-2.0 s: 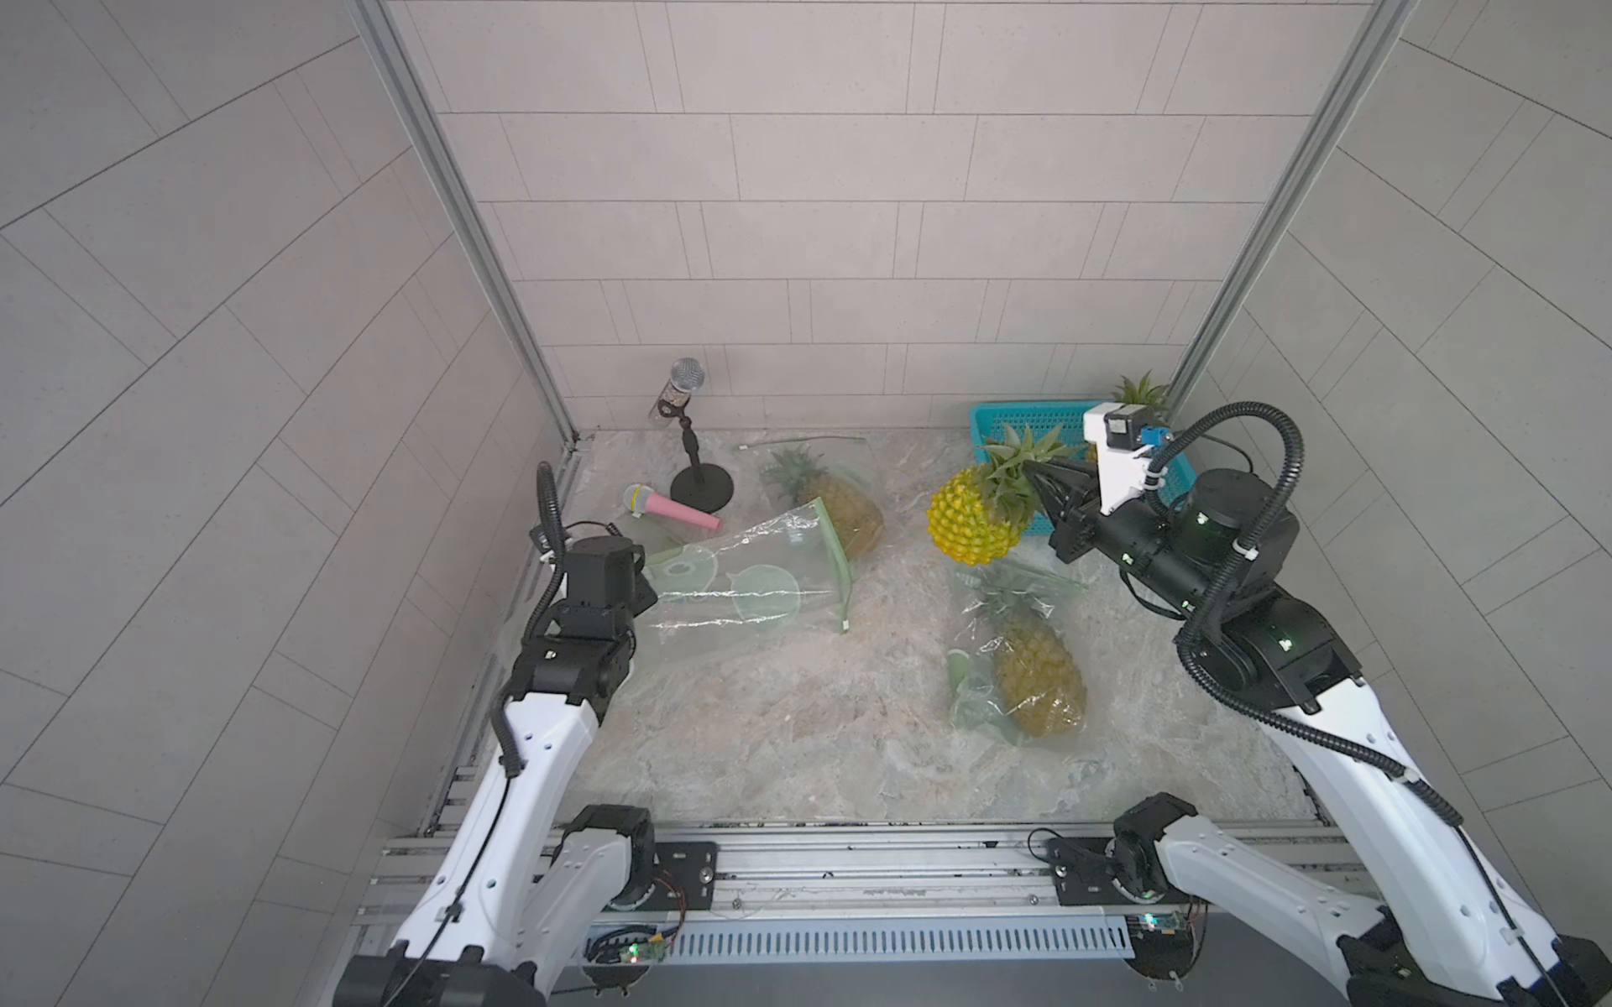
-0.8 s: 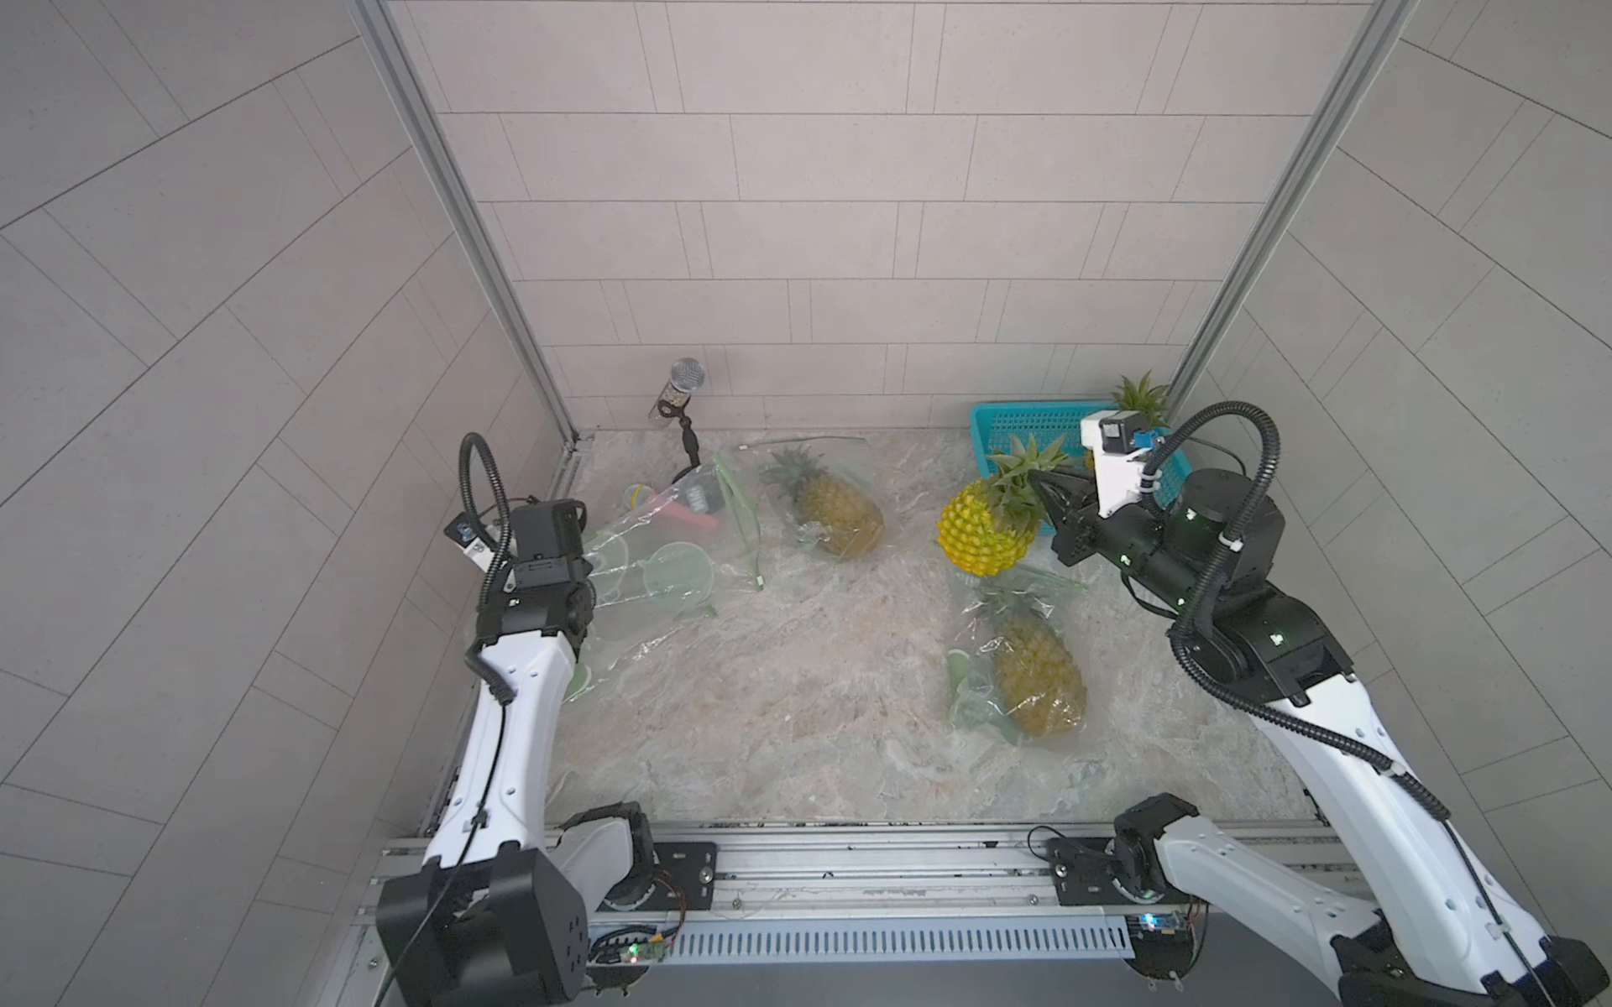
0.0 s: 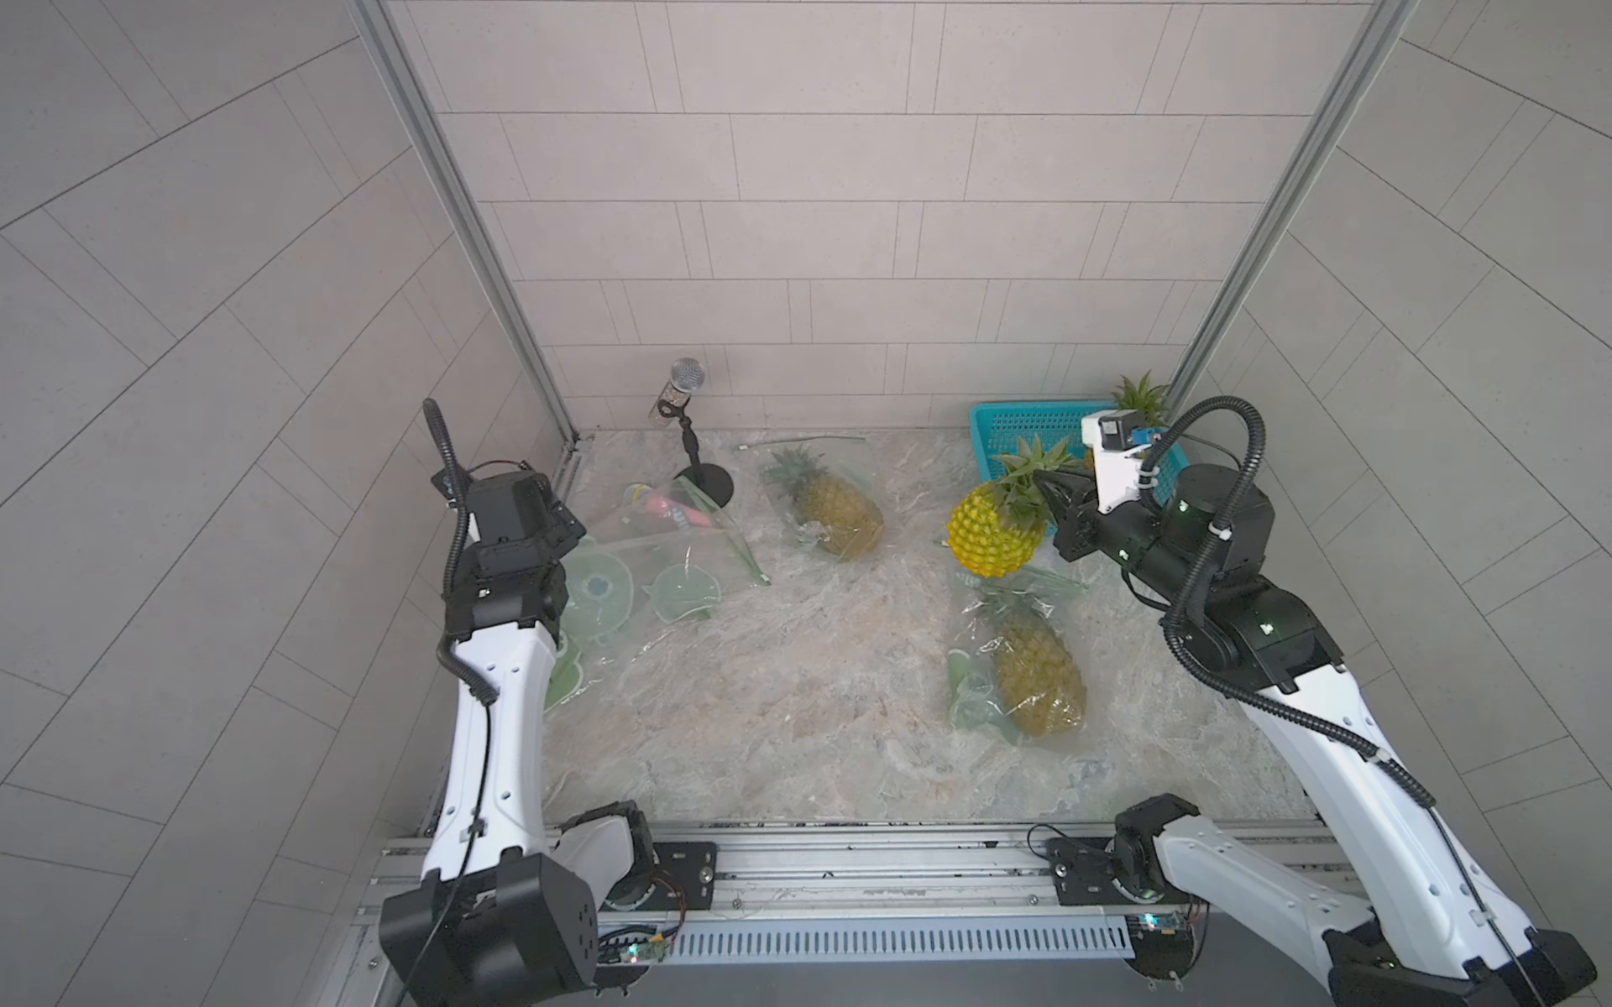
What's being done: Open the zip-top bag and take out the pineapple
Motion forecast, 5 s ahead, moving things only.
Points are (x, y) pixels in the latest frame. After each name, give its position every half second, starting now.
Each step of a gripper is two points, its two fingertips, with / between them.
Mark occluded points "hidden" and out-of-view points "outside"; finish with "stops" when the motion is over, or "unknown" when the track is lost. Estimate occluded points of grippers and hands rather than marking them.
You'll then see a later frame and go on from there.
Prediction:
yellow pineapple: (1005, 516) (1029, 492) (1053, 458) (1067, 444) (1067, 440) stops
left gripper: (582, 521)/(579, 539) (635, 501)/(639, 534) (697, 522)/(695, 559) (716, 536)/(711, 576) stops
right gripper: (1035, 473)/(1038, 486) (1060, 447)/(1062, 459) (1087, 416)/(1089, 428) (1091, 402)/(1093, 415) (1085, 397)/(1087, 410) (1081, 392)/(1083, 405) (1081, 387)/(1083, 402) (1090, 358)/(1087, 389) (1093, 410)/(1092, 445) (1070, 487)/(1070, 514) (1017, 552)/(1010, 569)

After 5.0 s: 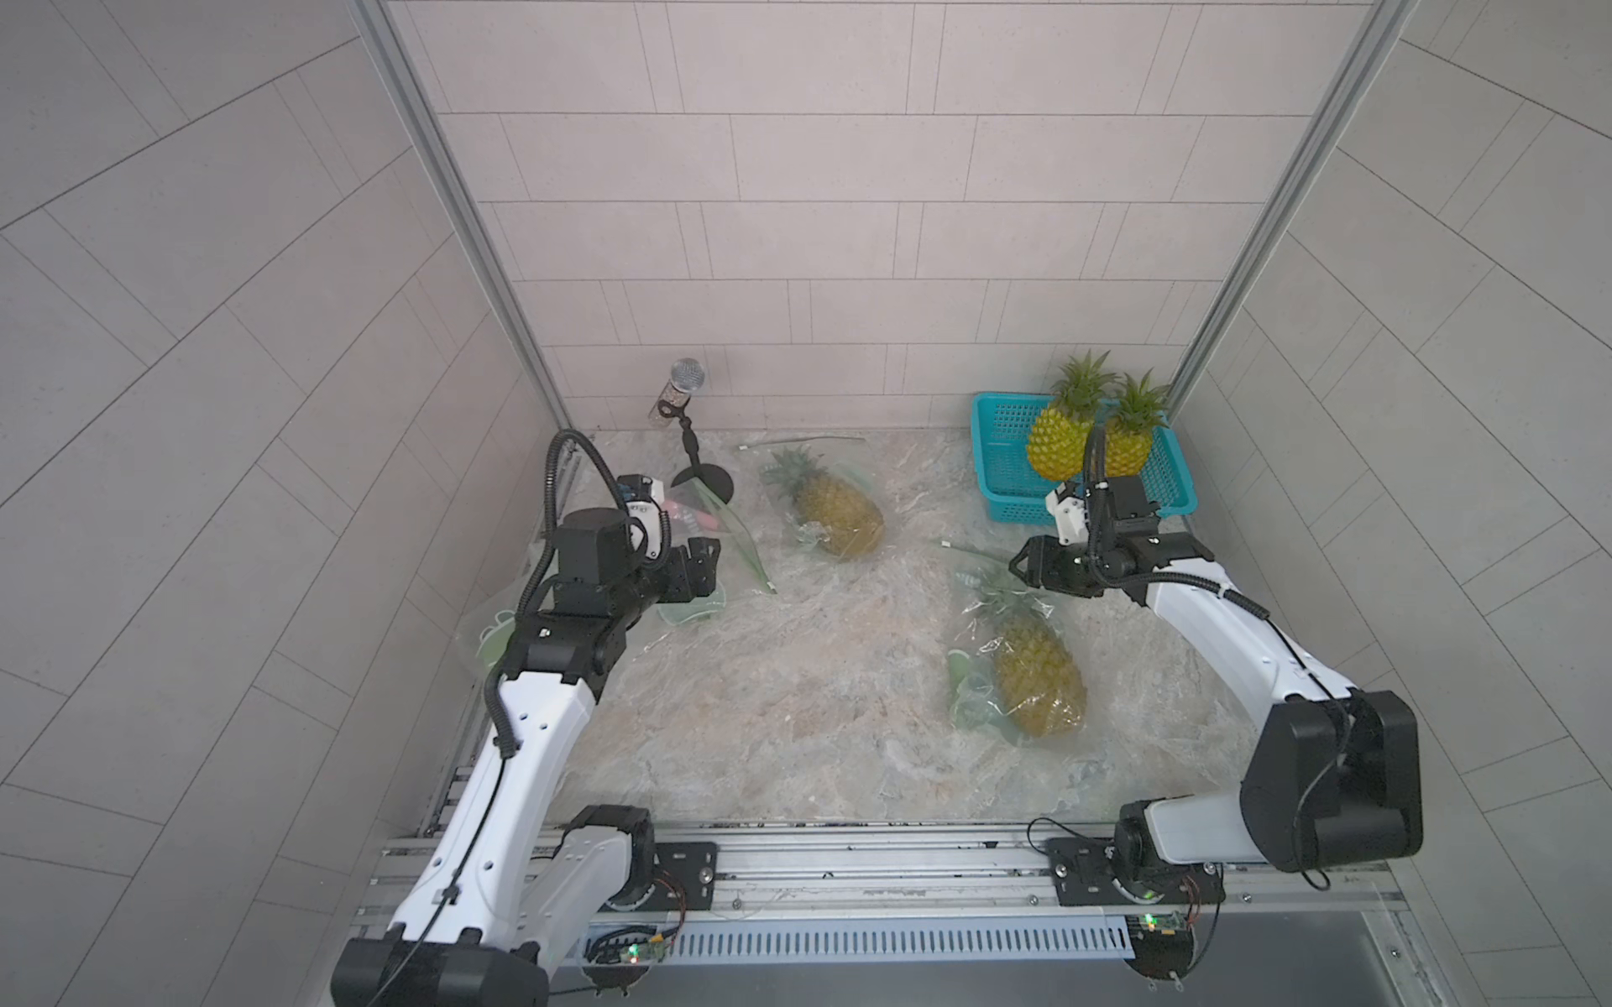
golden pineapple: (1030, 660) (1027, 664) (1024, 669) (1020, 677) (1018, 679) (1016, 680) (1015, 680) (1015, 680) (1012, 677) (989, 645) (958, 613)
clear zip-top bag: (1017, 647) (1015, 648) (1011, 650) (1005, 652) (1003, 652) (1001, 652) (1000, 652) (1000, 652) (998, 644) (985, 621) (961, 596)
left gripper: (718, 541)/(713, 582) (728, 543)/(723, 582) (756, 547)/(749, 582) (856, 564)/(844, 587) (881, 573)/(870, 591) (893, 569)/(884, 585) (901, 562)/(894, 576) (906, 561)/(902, 567) (909, 549)/(909, 551) (919, 519)/(919, 523) (926, 496)/(926, 500)
right gripper: (1017, 551)/(1010, 569) (1015, 563)/(1010, 576) (1010, 572)/(1008, 582) (998, 574)/(998, 582) (993, 572)/(993, 579) (989, 571)/(989, 579) (986, 571)/(986, 579) (985, 571)/(985, 579) (990, 569)/(995, 584) (1007, 540)/(1017, 566) (1014, 512)/(1031, 546)

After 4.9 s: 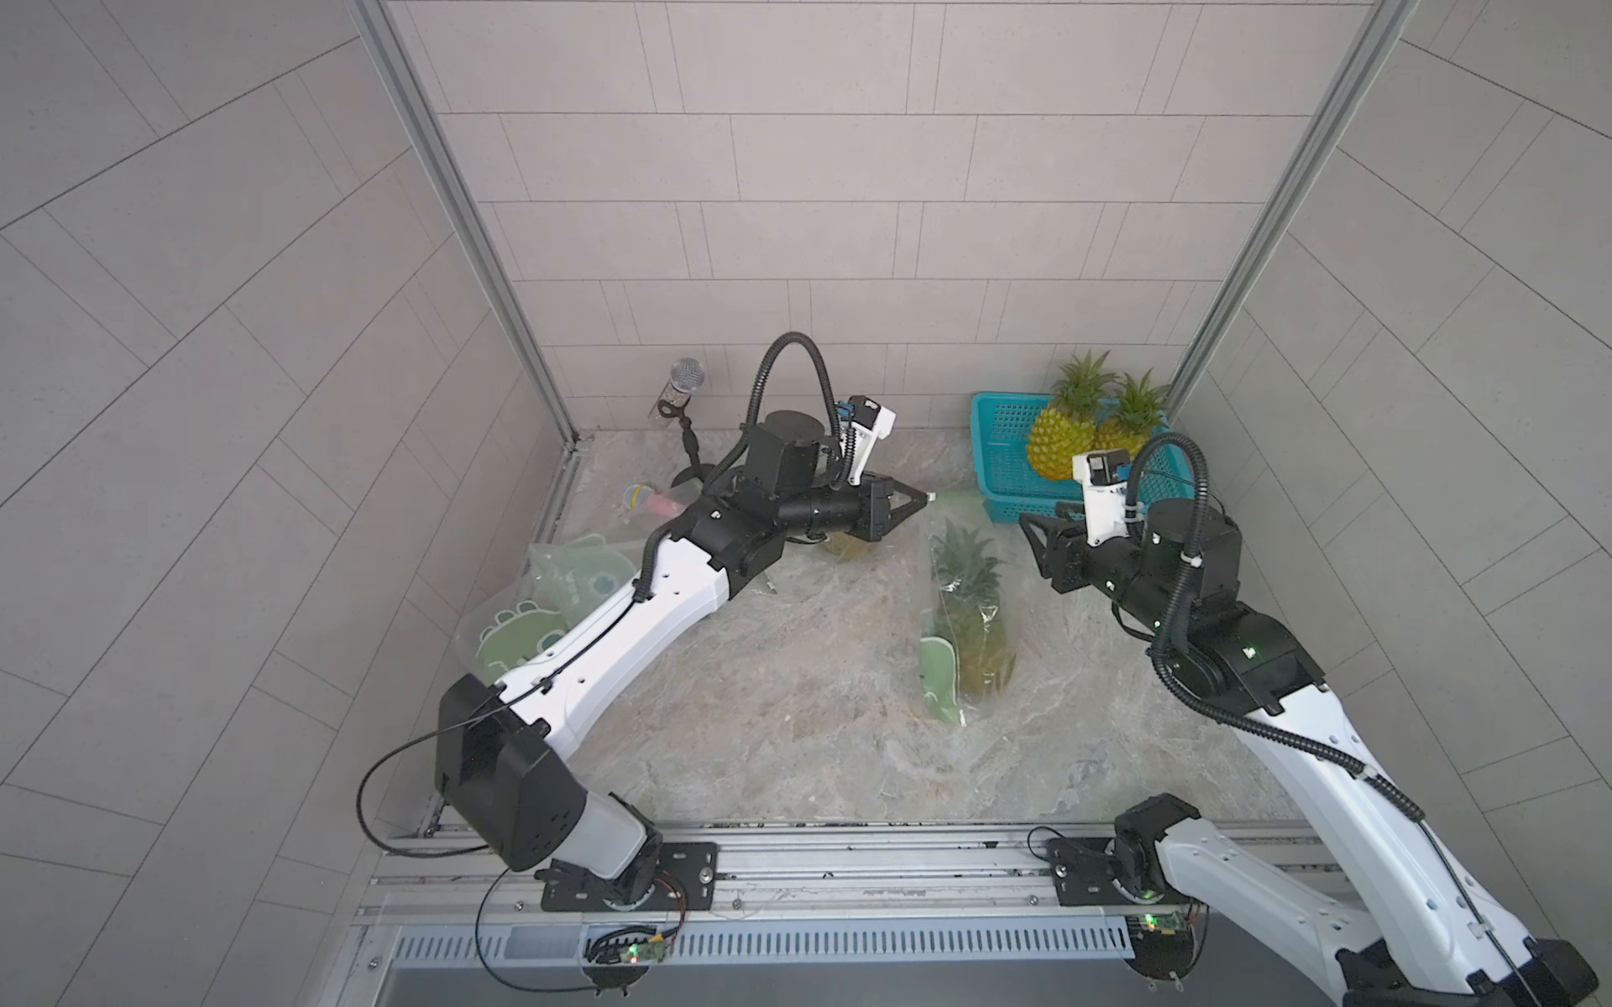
golden pineapple: (970, 619) (921, 596) (917, 605) (917, 605) (916, 605) (913, 608) stops
clear zip-top bag: (975, 602) (917, 581) (909, 587) (909, 589) (907, 590) (903, 593) stops
left gripper: (927, 496)/(927, 501) (917, 499)/(917, 501) (897, 512)/(897, 515) (899, 514)/(899, 519) (880, 522)/(880, 529) (853, 531)/(855, 540) (821, 527)/(830, 546) (819, 520)/(834, 544) (823, 527)/(834, 548) stops
right gripper: (1020, 516)/(1035, 551) (988, 502)/(1011, 523) (959, 521)/(979, 489) (946, 530)/(955, 496) (942, 530)/(946, 511) (937, 532)/(937, 527) (925, 544)/(925, 539) (916, 547)/(916, 542) (910, 548)/(910, 543) (907, 546)/(907, 541) (899, 546)/(902, 532)

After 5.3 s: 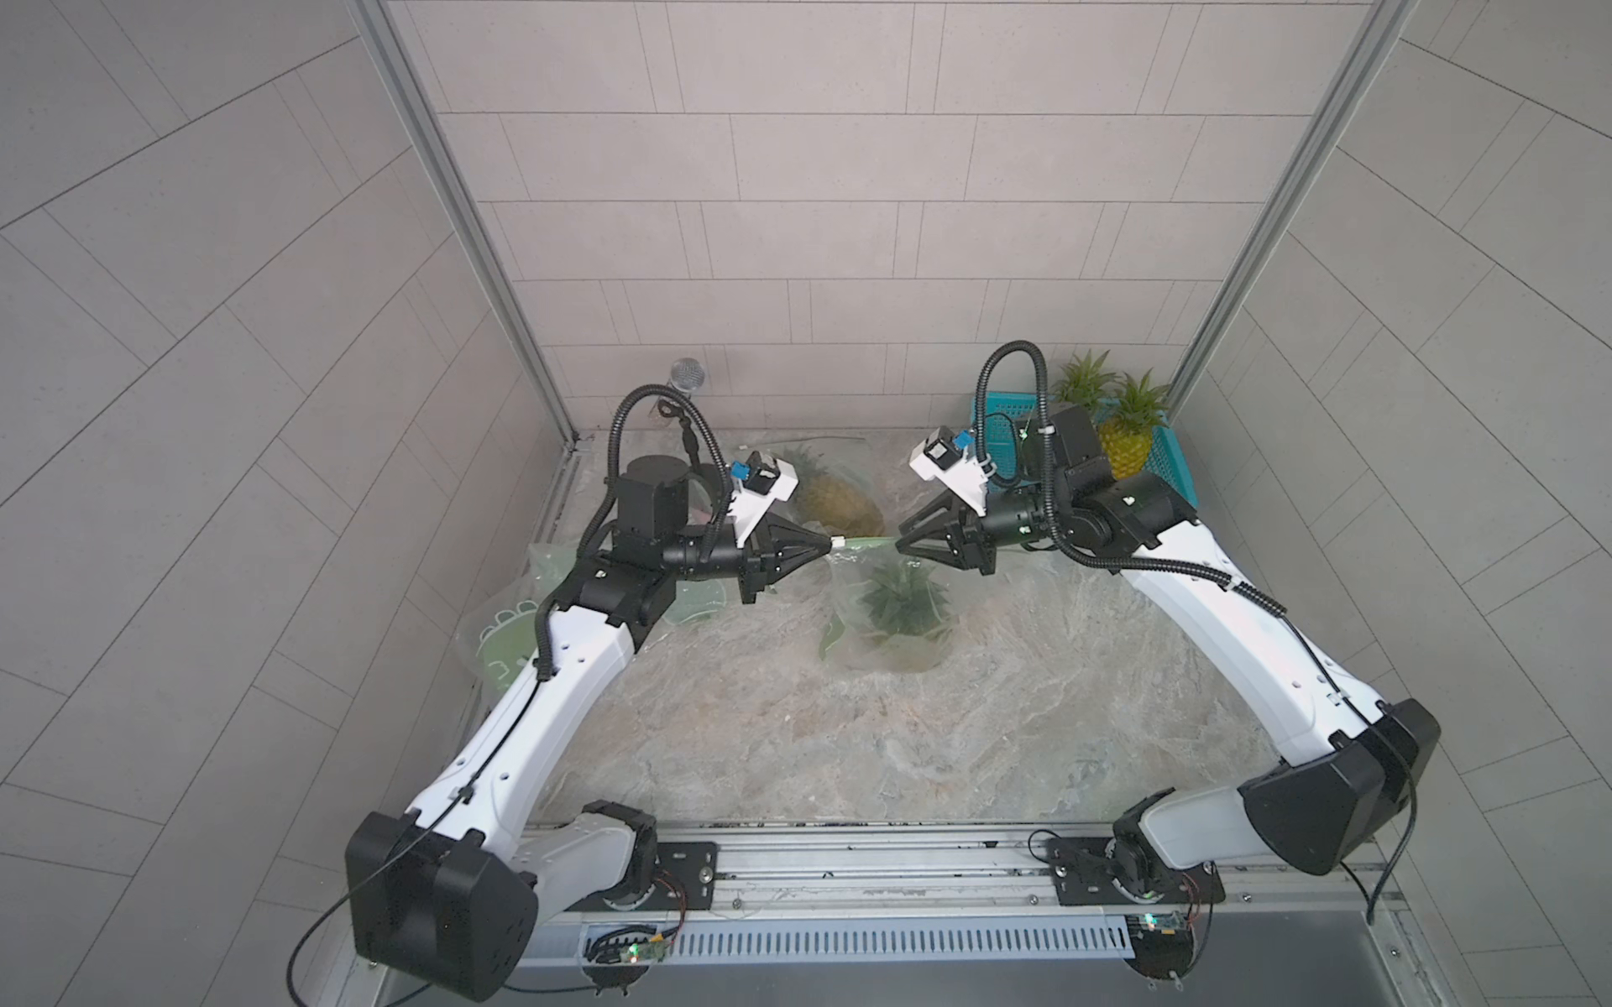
left gripper: (834, 541)/(834, 546) (834, 544)/(834, 549) (834, 544)/(834, 549) (836, 546)/(836, 551) (829, 540)/(829, 545) (822, 534)/(822, 539) (812, 528)/(812, 533) (795, 519)/(795, 524) (782, 516)/(782, 521) stops
right gripper: (894, 546)/(899, 526) (846, 546)/(851, 509) (829, 556)/(834, 526) (834, 556)/(834, 551) (847, 549)/(847, 544) (861, 542)/(861, 537) (886, 542)/(886, 536) (907, 544)/(907, 539) (924, 544)/(924, 539) (939, 546)/(939, 541) (956, 544)/(956, 539)

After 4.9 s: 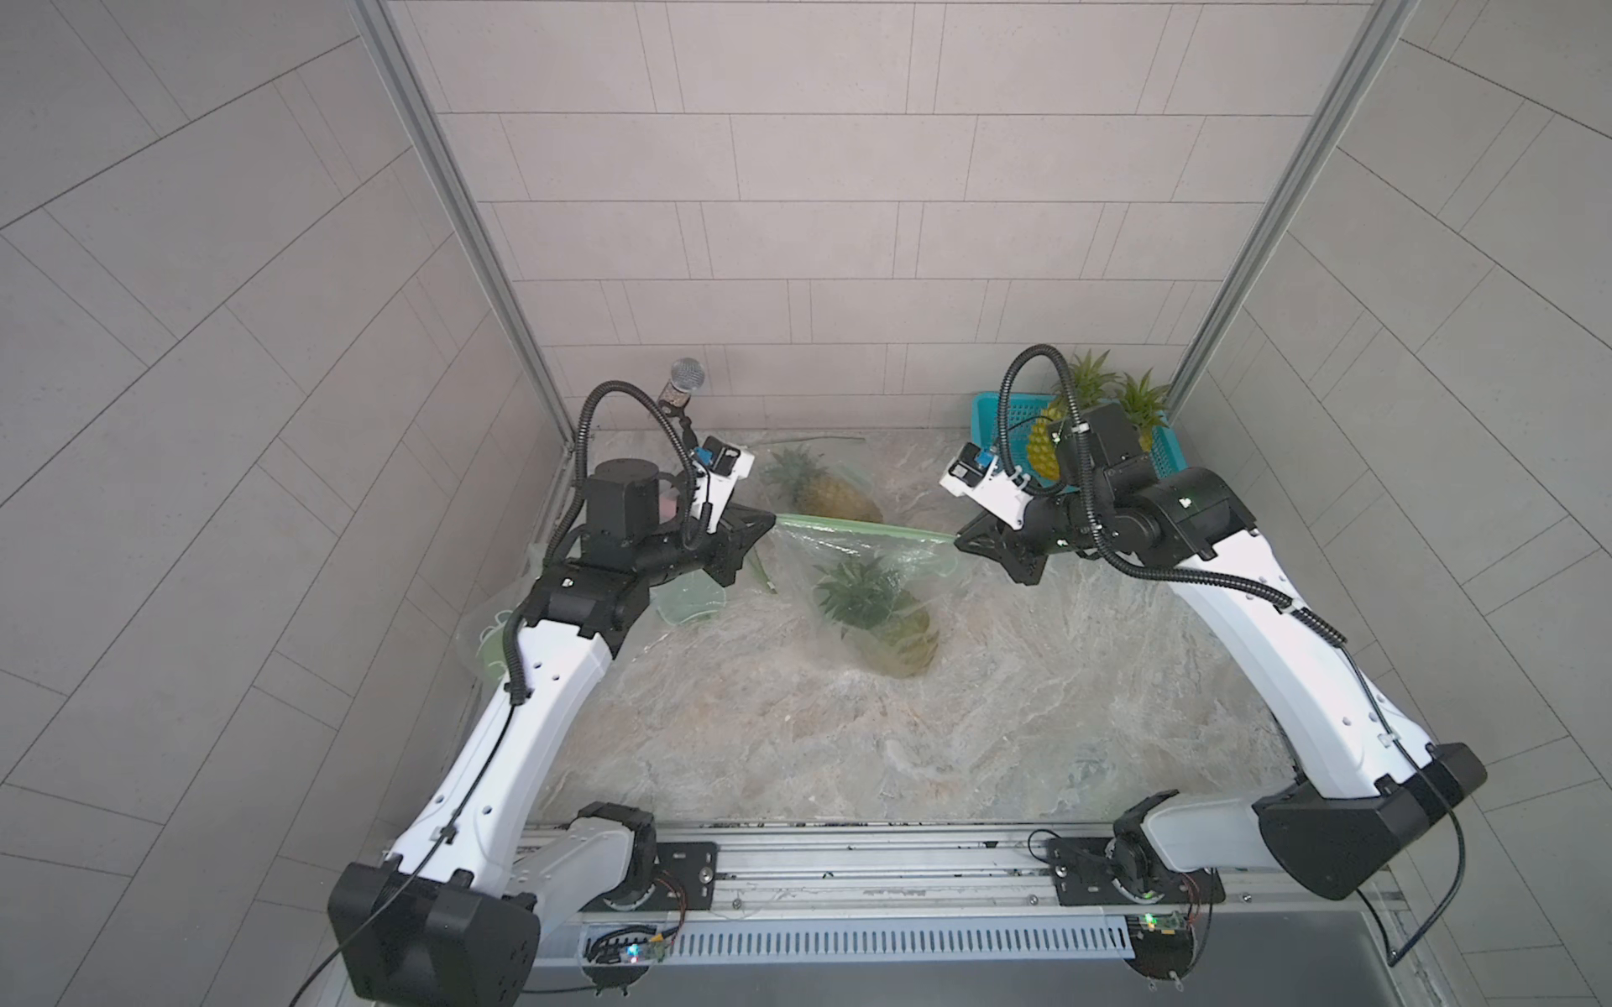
clear zip-top bag: (871, 587) (871, 587) (875, 587) (894, 590) (904, 597) stops
left gripper: (776, 516)/(776, 521) (776, 516)/(776, 521) (783, 515)/(783, 520) (815, 521)/(815, 526) (834, 529)/(834, 534) (836, 531)/(836, 536) (836, 531)/(836, 536) (838, 535)/(838, 540) (841, 536)/(841, 541) (839, 536)/(839, 541) (829, 529)/(841, 546)
right gripper: (955, 544)/(955, 539) (961, 545)/(961, 540) (968, 551)/(968, 546) (970, 558)/(970, 553) (965, 556)/(965, 551) (924, 536)/(924, 531) (904, 554)/(904, 549) (908, 573)/(908, 566) (909, 587)/(907, 577) stops

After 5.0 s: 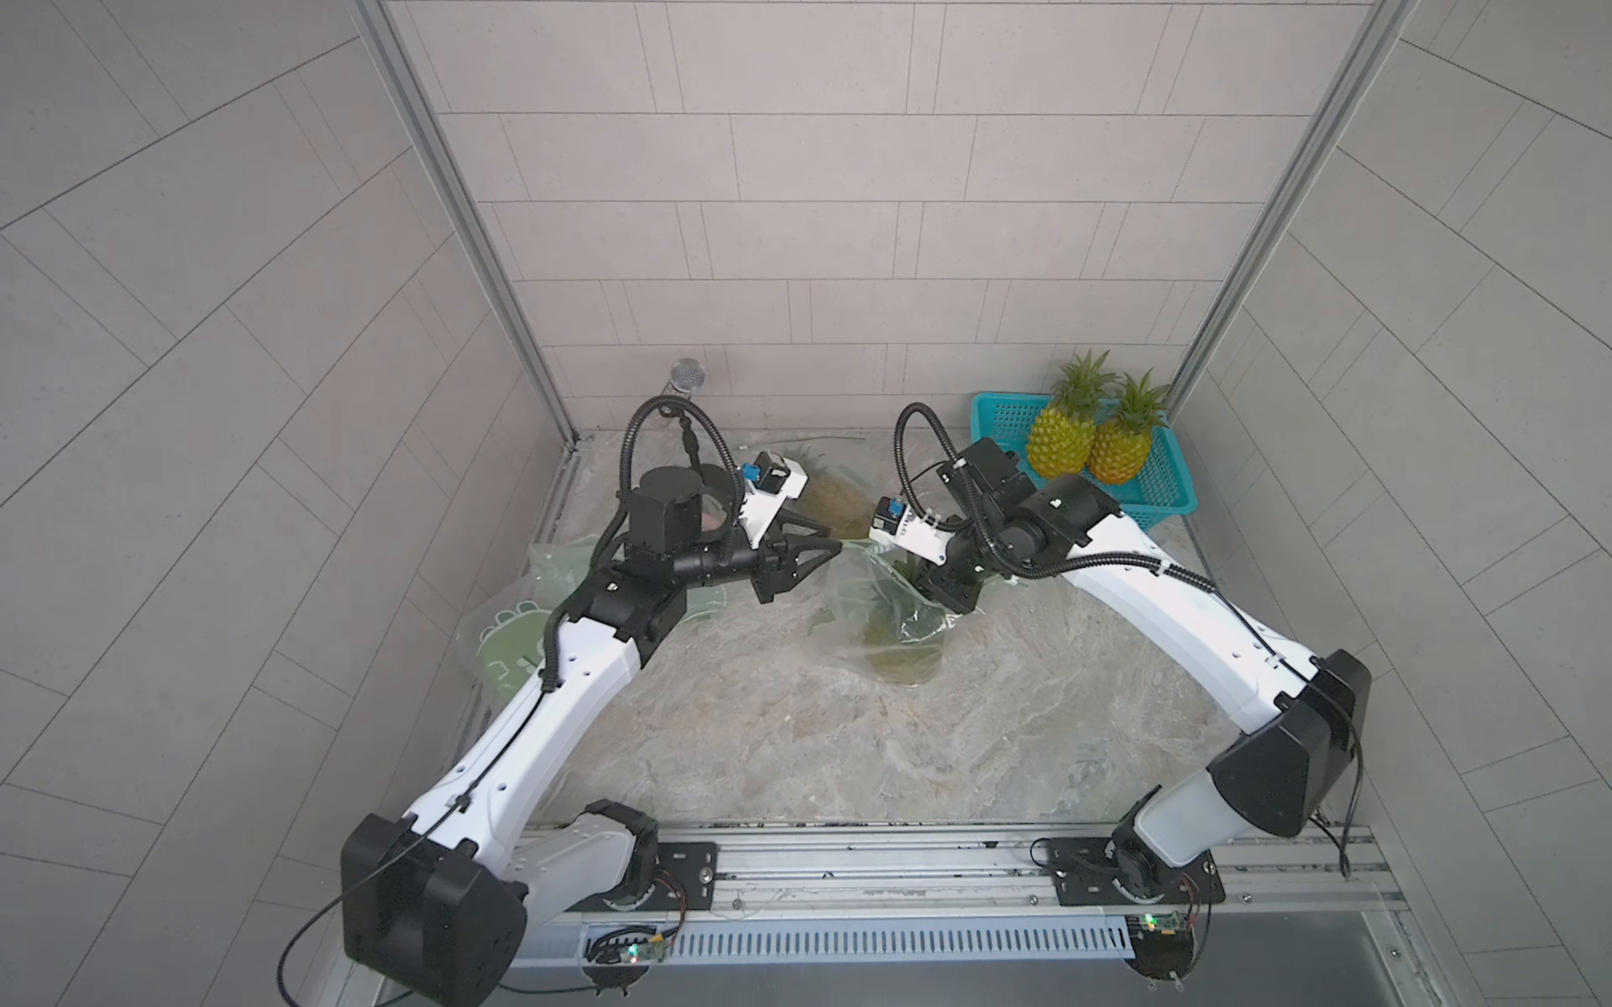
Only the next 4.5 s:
golden pineapple: (907, 624) (910, 590) (902, 569) (889, 560) (889, 561) (891, 557) (888, 549) (883, 540) (888, 537) (894, 531)
clear zip-top bag: (907, 604) (914, 566) (911, 542) (901, 531) (899, 531) (898, 528) (894, 522) stops
left gripper: (829, 529)/(841, 546) (807, 514)/(804, 534) (785, 526)/(777, 549) (793, 531)/(785, 558) (820, 535)/(809, 563) (815, 542)/(806, 571) (806, 537)/(800, 567) (803, 523)/(798, 545) (796, 527)/(796, 534) (786, 549)/(786, 554)
right gripper: (917, 594)/(909, 584) (944, 553)/(940, 543) (955, 527)/(952, 517) (949, 512)/(948, 501) (939, 511)/(939, 500) (937, 507)/(937, 497) (935, 497)/(935, 488) stops

